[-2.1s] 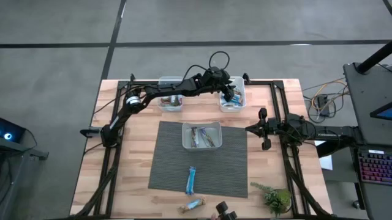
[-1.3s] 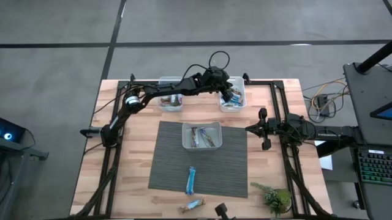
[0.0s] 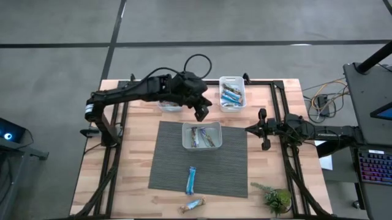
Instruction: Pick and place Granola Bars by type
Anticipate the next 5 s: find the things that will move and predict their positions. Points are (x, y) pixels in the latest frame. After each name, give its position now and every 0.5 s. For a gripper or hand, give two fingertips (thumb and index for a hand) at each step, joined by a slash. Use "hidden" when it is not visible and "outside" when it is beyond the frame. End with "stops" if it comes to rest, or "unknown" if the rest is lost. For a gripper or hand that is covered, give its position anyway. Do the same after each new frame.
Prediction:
robot's left gripper: (210, 100)/(210, 100) (208, 116)/(208, 116) (192, 127)/(192, 127) (178, 133)/(178, 133) (180, 155)/(180, 155) (191, 170)/(191, 170) (201, 184)/(201, 184) (204, 189)/(204, 189) (201, 185)/(201, 185) (193, 182)/(193, 182) (190, 178)/(194, 180)

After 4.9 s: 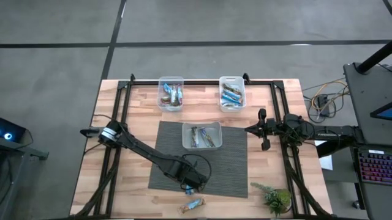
robot's left gripper: (191, 179)/(193, 181) (189, 175)/(197, 178) (189, 174)/(197, 176) (189, 174)/(197, 176) (189, 173)/(197, 175) (188, 173)/(196, 176) (192, 175)/(200, 177) (192, 175)/(200, 177) (197, 178)/(205, 180) (192, 176)/(200, 178) (191, 176)/(199, 178)

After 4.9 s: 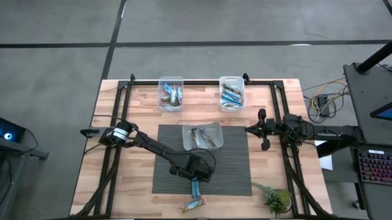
blue granola bar: (195, 184) (195, 184) (195, 184) (199, 184) (210, 177) (213, 157) (204, 140) (200, 136) (198, 137) stops
robot's left gripper: (192, 176)/(199, 178) (193, 176)/(198, 177) (195, 177)/(197, 178) (197, 177)/(200, 178) (212, 169)/(214, 170) (219, 146)/(221, 148) (204, 129)/(206, 130) (198, 122)/(200, 123) (197, 129)/(199, 129) stops

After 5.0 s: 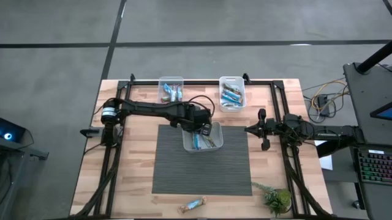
robot's left gripper: (196, 128)/(198, 128) (195, 128)/(198, 129) (195, 129)/(198, 130) (196, 131)/(197, 131) (204, 141)/(204, 141) (206, 169)/(206, 169) (196, 198)/(196, 198) (190, 202)/(189, 208) (189, 198)/(189, 211) (193, 198)/(194, 210) (195, 203)/(196, 214)

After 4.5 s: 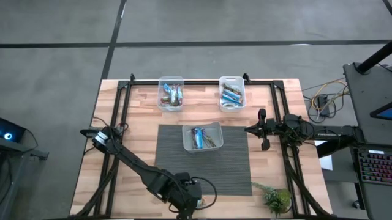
robot's left gripper: (193, 198)/(194, 210) (195, 203)/(196, 214) (195, 199)/(197, 209) (194, 199)/(196, 210) (193, 199)/(195, 209) (193, 200)/(195, 208) (193, 203)/(194, 206) (197, 195)/(198, 198) (204, 163)/(205, 165) (215, 128)/(216, 130) (216, 103)/(217, 106)

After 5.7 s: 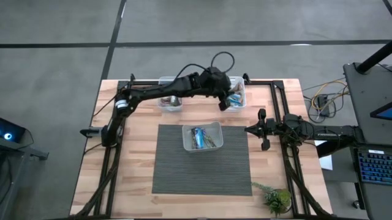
brown and blue granola bar: (232, 91) (230, 76) (233, 78) (229, 85) (226, 90) (227, 90) (227, 90) (227, 90) (227, 90) (228, 90) (231, 90)
human hand: outside outside (206, 219)/(209, 215) (208, 218)/(212, 212) (208, 217)/(214, 211) (209, 218)/(214, 212) (210, 219)/(214, 213) (211, 219)/(215, 214) (212, 219)/(216, 213) (213, 219)/(217, 213) (217, 219)/(222, 213)
robot's left gripper: (231, 89)/(231, 91) (229, 76)/(230, 77) (234, 77)/(235, 77) (230, 84)/(231, 83) (226, 86)/(227, 85) (228, 84)/(228, 84) (227, 84)/(229, 83) (227, 85)/(230, 84) (228, 84)/(231, 83) (228, 83)/(231, 82) (231, 83)/(234, 82)

